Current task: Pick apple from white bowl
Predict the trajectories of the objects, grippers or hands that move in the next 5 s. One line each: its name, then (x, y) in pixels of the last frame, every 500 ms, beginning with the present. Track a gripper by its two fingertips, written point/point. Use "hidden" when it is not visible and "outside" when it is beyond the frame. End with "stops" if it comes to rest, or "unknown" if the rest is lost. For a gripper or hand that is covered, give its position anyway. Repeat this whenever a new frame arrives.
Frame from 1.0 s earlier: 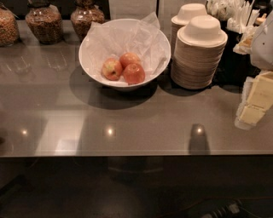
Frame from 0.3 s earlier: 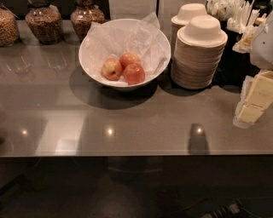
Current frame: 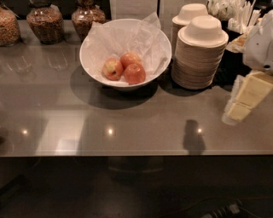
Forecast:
robot gripper with beige fingers: (228, 122)/(227, 48) (194, 106)/(200, 38) (167, 89)/(176, 26) (148, 77)/(157, 18) (143, 77)/(149, 20) (138, 77)/(143, 22) (131, 79)/(140, 26) (127, 80)/(139, 33) (130, 80)/(142, 43) (133, 79)/(143, 49) (135, 81)/(144, 54)

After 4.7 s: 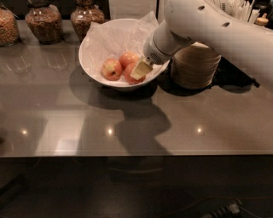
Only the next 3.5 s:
red apple: (135, 73) (135, 74) (135, 73) (134, 73) (134, 72) (134, 67) (134, 62) (134, 59)
robot gripper with beige fingers: (134, 79)/(144, 52) (135, 82)/(144, 55) (133, 84)/(142, 58) (131, 84)/(140, 61) (130, 83)/(139, 63) (130, 80)/(139, 59) (130, 76)/(139, 54) (130, 74)/(139, 51)

